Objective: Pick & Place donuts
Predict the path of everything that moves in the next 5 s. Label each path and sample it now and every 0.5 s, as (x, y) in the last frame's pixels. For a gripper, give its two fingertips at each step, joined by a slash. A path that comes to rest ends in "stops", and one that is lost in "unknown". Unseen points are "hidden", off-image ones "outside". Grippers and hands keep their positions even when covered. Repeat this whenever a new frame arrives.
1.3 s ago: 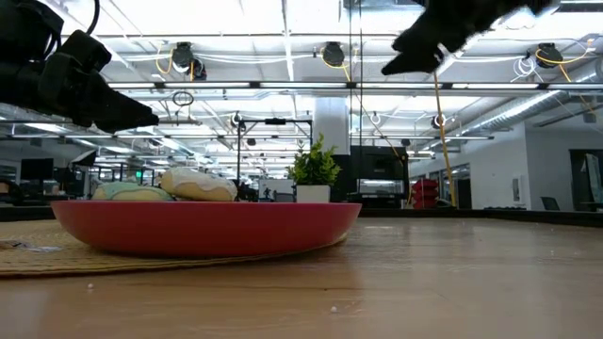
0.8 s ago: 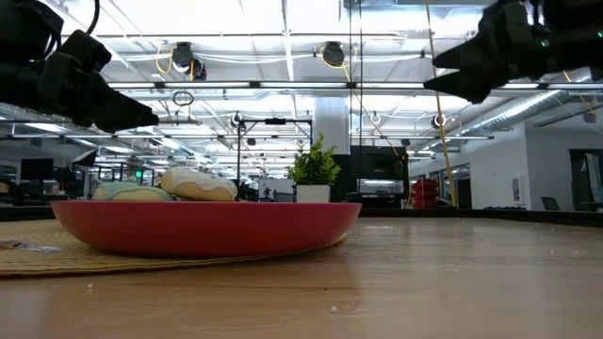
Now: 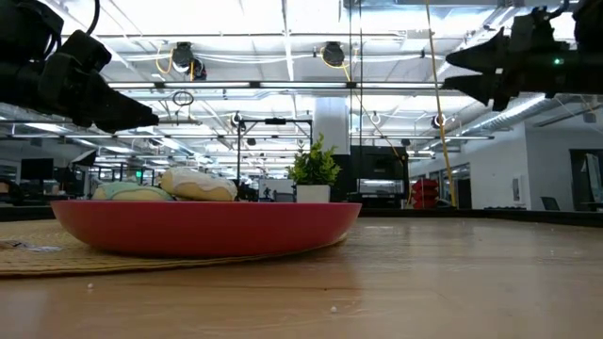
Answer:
robot's right gripper: (441, 83)/(444, 100) (455, 93)/(452, 109) (462, 95)/(451, 112) stops

